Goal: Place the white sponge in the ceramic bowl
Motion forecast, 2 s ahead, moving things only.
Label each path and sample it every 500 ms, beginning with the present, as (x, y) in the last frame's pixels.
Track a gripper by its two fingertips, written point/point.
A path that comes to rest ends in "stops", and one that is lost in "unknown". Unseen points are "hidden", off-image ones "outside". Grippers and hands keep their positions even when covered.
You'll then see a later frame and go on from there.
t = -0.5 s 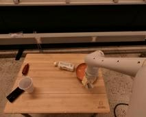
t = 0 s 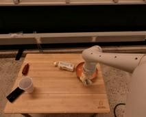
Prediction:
white sponge: (87, 81) (84, 74) (84, 72) (85, 70) (84, 69)
robot gripper: (84, 83)/(90, 80) (81, 76)/(87, 73) (81, 73)/(87, 71) (81, 71)/(89, 69) (78, 69)/(91, 67)

